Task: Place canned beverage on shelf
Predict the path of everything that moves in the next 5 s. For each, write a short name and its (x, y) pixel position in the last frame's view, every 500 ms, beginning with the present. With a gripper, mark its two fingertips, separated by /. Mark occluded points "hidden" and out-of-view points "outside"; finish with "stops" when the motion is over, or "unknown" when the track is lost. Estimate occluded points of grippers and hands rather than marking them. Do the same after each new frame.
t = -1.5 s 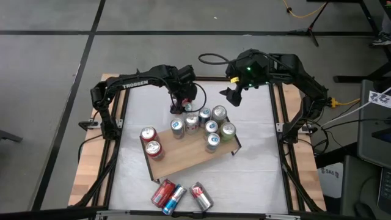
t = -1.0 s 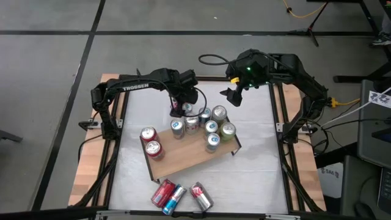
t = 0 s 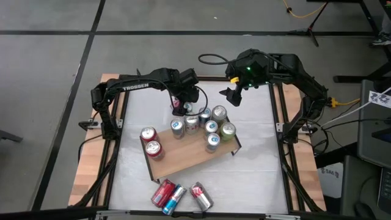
slim blue and silver can: (188, 112) (188, 113) (188, 114) (188, 114) (188, 114) (188, 114) (188, 113) (188, 109) (188, 98) (188, 86) (188, 85)
robot's left gripper: (194, 98)/(189, 113) (193, 100)/(189, 114) (193, 103)/(189, 117) (192, 102)/(188, 116) (192, 102)/(188, 115) (191, 104)/(188, 112) (191, 104)/(188, 112) (189, 99)/(187, 107) (190, 89)/(188, 98) (188, 74)/(187, 84) (187, 70)/(184, 81)

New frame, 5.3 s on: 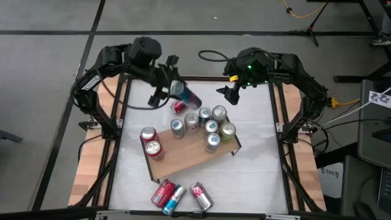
slim blue and silver can: (186, 95) (181, 129) (178, 147) (179, 144) (182, 142) (184, 142) (184, 142) (185, 140) stops
robot's left gripper: (187, 86)/(182, 98) (183, 119)/(174, 129) (183, 139)/(173, 147) (184, 139)/(176, 147) (187, 137)/(179, 145) (189, 136)/(180, 146) (190, 136)/(181, 147) (192, 135)/(183, 145) (192, 135)/(183, 146) (197, 131)/(186, 145) (198, 124)/(191, 141)

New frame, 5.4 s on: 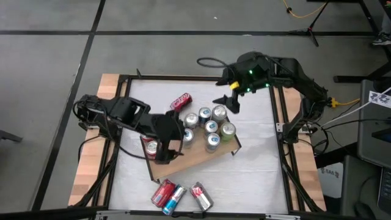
robot's left gripper: (187, 135)/(184, 154) (180, 145)/(179, 162) (175, 154)/(176, 165) (180, 158)/(181, 165) (183, 154)/(185, 160) (184, 150)/(186, 156) (182, 149)/(184, 155) (180, 148)/(181, 155) (176, 148)/(178, 154) (177, 146)/(178, 152) (182, 144)/(183, 150)
robot's right gripper: (213, 103)/(216, 87) (202, 123)/(203, 104) (199, 129)/(200, 110) (198, 140)/(197, 121) (194, 134)/(196, 115) (194, 129)/(197, 111) stops

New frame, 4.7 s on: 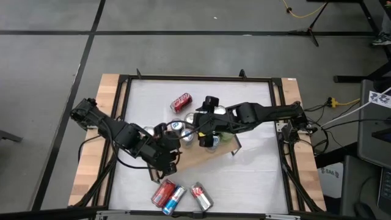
robot's left gripper: (180, 146)/(182, 152) (181, 143)/(183, 149) (177, 141)/(178, 147) (174, 140)/(176, 146) (173, 141)/(174, 147) (171, 145)/(173, 151) (172, 145)/(173, 151) (176, 146)/(177, 153) (176, 143)/(178, 149) (174, 139)/(176, 145) (171, 136)/(173, 142)
robot's right gripper: (193, 129)/(196, 111) (192, 132)/(195, 114) (191, 133)/(194, 115) (191, 136)/(193, 118) (190, 134)/(192, 117) (191, 131)/(193, 113) (197, 132)/(198, 114) (194, 138)/(195, 120) (191, 140)/(193, 122) (189, 141)/(190, 123) (188, 142)/(189, 124)

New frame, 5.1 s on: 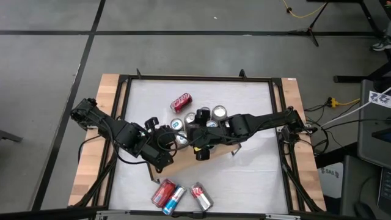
robot's left gripper: (171, 137)/(173, 143) (175, 145)/(177, 151) (175, 141)/(178, 147) (173, 140)/(176, 146) (170, 141)/(172, 147) (159, 118)/(160, 124) (145, 89)/(148, 95) (144, 77)/(147, 83) (144, 78)/(148, 83) (148, 82)/(151, 88) (149, 81)/(153, 89)
robot's right gripper: (188, 143)/(189, 125) (190, 135)/(192, 117) (188, 136)/(190, 118) (188, 137)/(189, 119) (190, 134)/(192, 116) (200, 124)/(203, 104) (224, 106)/(228, 85) (229, 89)/(233, 71) (225, 88)/(229, 70) (220, 88)/(225, 70) (220, 88)/(224, 70)

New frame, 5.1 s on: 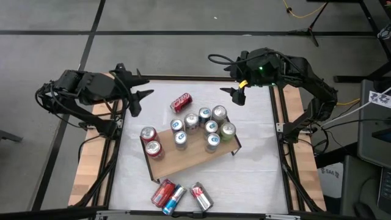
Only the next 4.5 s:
robot's left gripper: (151, 82)/(154, 90) (152, 79)/(159, 97) (161, 77)/(170, 96) (160, 68)/(170, 82) (158, 60)/(170, 70) (169, 70)/(179, 80) (172, 78)/(182, 86) (170, 89)/(180, 97) (172, 97)/(181, 106) (173, 98)/(182, 106)

